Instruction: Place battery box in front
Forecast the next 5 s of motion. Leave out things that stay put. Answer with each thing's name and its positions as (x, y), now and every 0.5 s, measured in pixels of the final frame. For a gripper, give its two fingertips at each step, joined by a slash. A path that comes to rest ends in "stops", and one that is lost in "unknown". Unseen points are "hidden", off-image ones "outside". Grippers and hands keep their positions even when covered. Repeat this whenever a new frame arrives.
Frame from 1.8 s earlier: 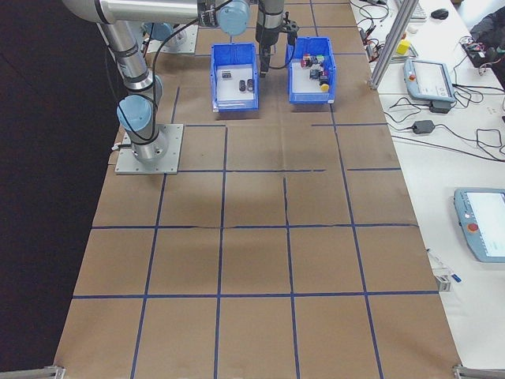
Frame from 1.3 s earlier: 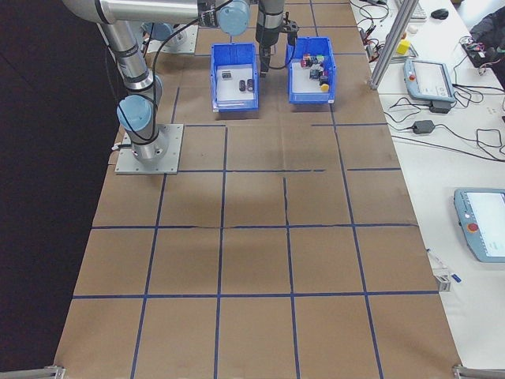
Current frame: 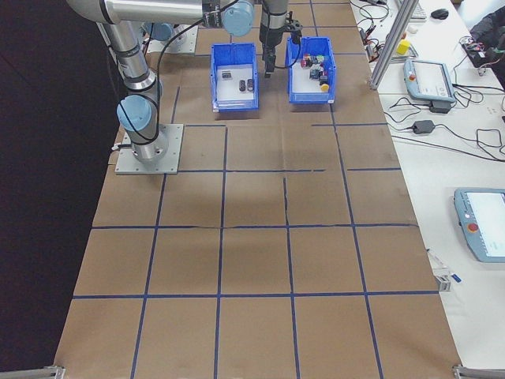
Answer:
blue bin with dark batteries: (235, 77) (235, 77) (235, 77) (235, 77) (235, 77) (235, 76) (235, 75) (234, 73) (233, 69) (232, 65) (242, 57)
blue bin with colored buttons: (311, 71) (311, 71) (311, 71) (311, 71) (311, 71) (311, 71) (311, 71) (312, 70) (317, 67) (321, 63) (327, 80)
right gripper: (267, 77)/(267, 62) (279, 76)/(273, 61) (290, 71)/(278, 58) (298, 58)/(281, 51) (306, 44)/(284, 44) (305, 48)/(283, 49) (303, 56)/(282, 56) (301, 59)/(283, 60) (301, 54)/(290, 55) (302, 49)/(297, 49) (306, 64)/(302, 64)
left gripper: outside outside outside outside (222, 59)/(200, 61) (219, 61)/(204, 62) (217, 63)/(207, 64) (214, 63)/(210, 63) (213, 59)/(209, 59) (212, 55)/(208, 55) (223, 44)/(218, 44)

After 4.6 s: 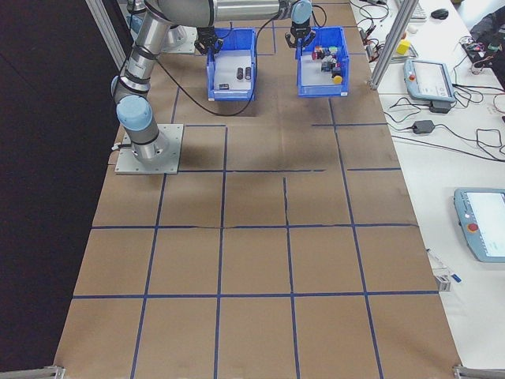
blue bin with dark batteries: (232, 65) (244, 55) (257, 45) (277, 44) (306, 54) (316, 63) (319, 69) (319, 71) stops
blue bin with colored buttons: (322, 62) (328, 84) (334, 105) (329, 120) (314, 129) (310, 130) (306, 130) (295, 129) (285, 128) (274, 120) (262, 112)
right gripper: (302, 48)/(298, 48) (307, 67)/(303, 67) (312, 87)/(307, 87) (307, 100)/(302, 100) (292, 108)/(287, 108) (288, 109)/(284, 109) (284, 108)/(279, 108) (274, 107)/(269, 107) (264, 106)/(260, 106) (253, 98)/(249, 98) (242, 90)/(238, 90)
left gripper: (212, 54)/(208, 54) (225, 42)/(221, 42) (239, 29)/(234, 29) (258, 28)/(253, 28) (283, 39)/(279, 39) (294, 48)/(289, 48) (299, 55)/(293, 55) (300, 58)/(293, 58) (302, 61)/(293, 61) (297, 44)/(284, 43) (292, 26)/(274, 22)

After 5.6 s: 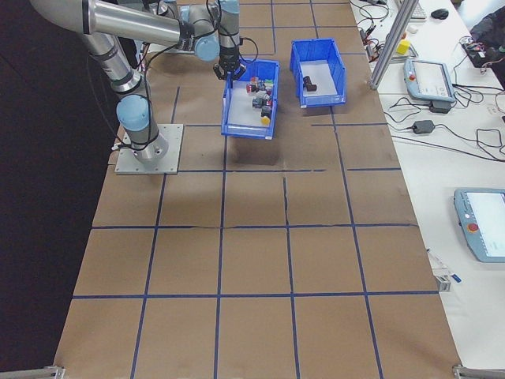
blue bin with colored buttons: (251, 100) (242, 89) stops
right gripper: (231, 80)/(227, 80) (223, 71)/(219, 71) (222, 70)/(218, 70) (223, 71)/(219, 71) (226, 71)/(217, 72) (239, 70)/(219, 72) (257, 73)/(236, 71) (264, 76)/(247, 69) (263, 78)/(253, 67) (264, 79)/(258, 65) (266, 77)/(264, 62)

